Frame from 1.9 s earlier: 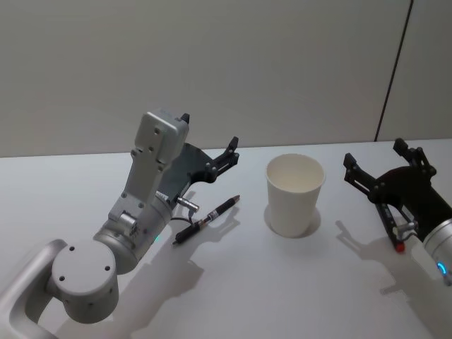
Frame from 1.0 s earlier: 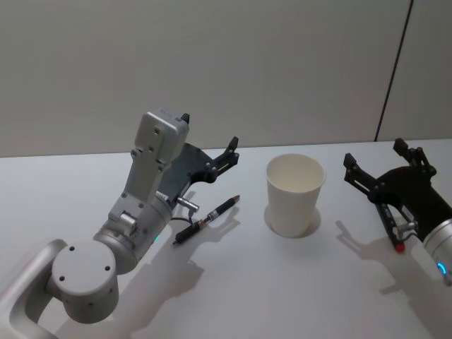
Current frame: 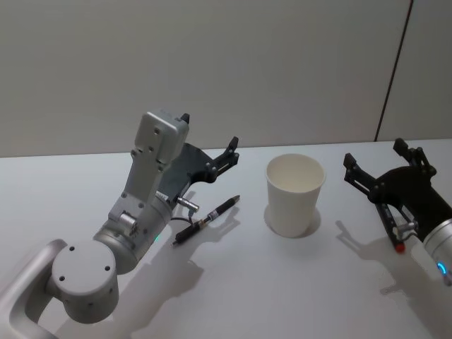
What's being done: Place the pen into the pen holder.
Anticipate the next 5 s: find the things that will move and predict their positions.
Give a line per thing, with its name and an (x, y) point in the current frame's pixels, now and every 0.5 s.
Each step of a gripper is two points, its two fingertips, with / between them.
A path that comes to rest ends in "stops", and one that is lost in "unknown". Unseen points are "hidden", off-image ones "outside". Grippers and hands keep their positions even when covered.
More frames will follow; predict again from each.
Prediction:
robot's right gripper: (347, 157)/(395, 142) (347, 157)/(395, 142) (355, 149)/(403, 136) (369, 146)/(414, 138) (368, 159)/(411, 152) (359, 182)/(399, 174) (351, 191)/(390, 183) (351, 192)/(391, 185) (358, 192)/(386, 187) (367, 191)/(378, 189) (369, 191)/(377, 190)

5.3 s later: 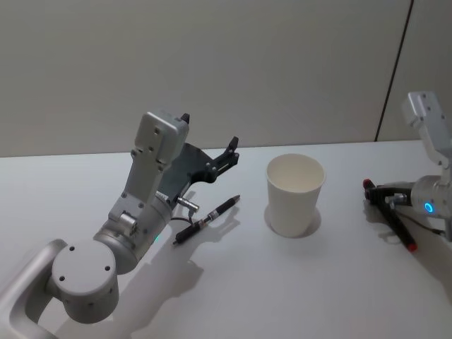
black marker with red ends: (390, 215) (388, 211) (386, 200) (381, 157) (377, 118) (370, 89) (364, 61) (339, 72) (311, 94) (304, 92) (299, 90)
robot's right gripper: (369, 191)/(377, 190) (369, 191)/(377, 189) (365, 177)/(373, 175) (362, 133)/(370, 131) (361, 75)/(369, 74) (367, 2)/(377, 2) (353, 8)/(363, 7) (313, 46)/(322, 43) (291, 60)/(300, 56) (286, 62)/(295, 58) (282, 55)/(291, 51)

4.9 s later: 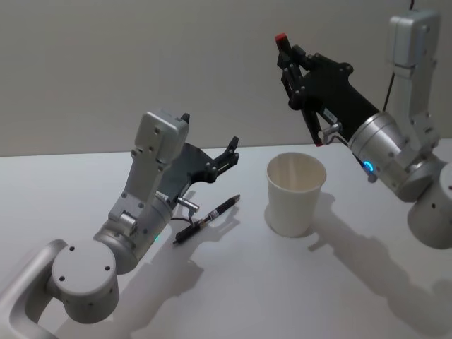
black marker with red ends: (299, 90) (296, 103) (294, 122) (293, 139) (294, 154) (294, 162) (293, 169) (292, 175) (290, 182) stops
robot's right gripper: (283, 55)/(292, 51) (281, 69)/(290, 65) (277, 90)/(286, 86) (275, 105)/(284, 101) (276, 122)/(285, 118) (276, 130)/(285, 125) (272, 132)/(287, 125) (263, 138)/(296, 119) (302, 112)/(348, 87) (381, 89)/(433, 64) (372, 113)/(422, 92)

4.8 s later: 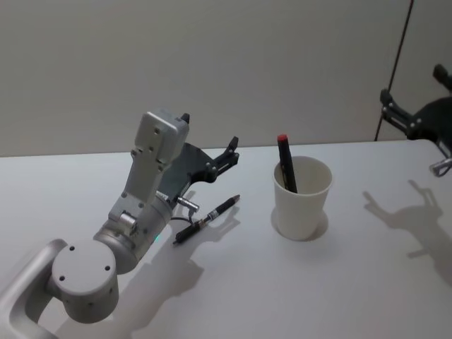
robot's left gripper: (187, 119)/(233, 142) (187, 119)/(233, 142) (188, 119)/(233, 142) (203, 138)/(246, 164) (208, 173)/(246, 200) (204, 185)/(240, 211) (199, 186)/(234, 211) (192, 195)/(227, 219) (187, 205)/(220, 230) (185, 209)/(218, 234) (184, 213)/(217, 239)
robot's right gripper: (383, 94)/(436, 69) (354, 144)/(403, 127) (347, 157)/(395, 141) stops

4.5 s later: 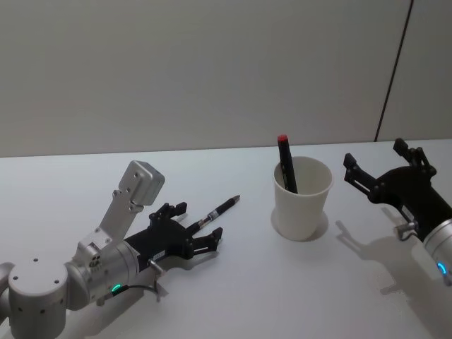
black pen with silver tip: (206, 220) (206, 220) (206, 220) (206, 220) (208, 222) (208, 222) (208, 220) (204, 187) (198, 137) (193, 86) (215, 116)
robot's left gripper: (185, 209)/(218, 234) (184, 213)/(217, 239) (184, 214)/(216, 241) (190, 219)/(211, 236) (196, 225)/(202, 231) (196, 226)/(201, 231) (196, 224)/(201, 229) (194, 197)/(200, 201) (189, 145)/(196, 148) (184, 96)/(192, 99) (207, 124)/(214, 128)
robot's right gripper: (347, 157)/(395, 142) (347, 157)/(395, 142) (347, 157)/(395, 142) (347, 157)/(395, 142) (347, 157)/(395, 142) (347, 157)/(395, 142) (347, 157)/(395, 142) (347, 157)/(395, 142) (347, 157)/(395, 142) (343, 149)/(390, 136) (322, 127)/(366, 118)

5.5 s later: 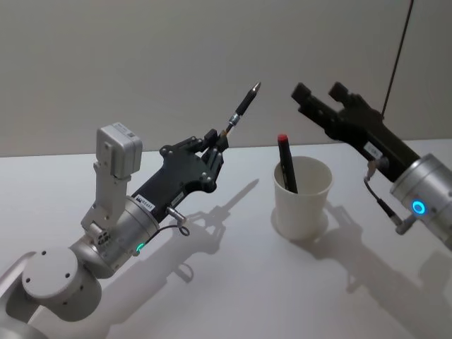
black pen with silver tip: (227, 130) (231, 111) (234, 101) (235, 99) stops
robot's left gripper: (217, 136)/(224, 140) (219, 115)/(226, 120) (221, 110)/(228, 115) stops
robot's right gripper: (297, 87)/(334, 85) (285, 92)/(318, 92) (261, 112)/(294, 113) (238, 93)/(269, 100) (234, 84)/(261, 97) (232, 79)/(255, 97) (228, 73)/(249, 93) (228, 72)/(249, 91) (232, 75)/(245, 86) (238, 81)/(242, 84) (239, 81)/(243, 84)

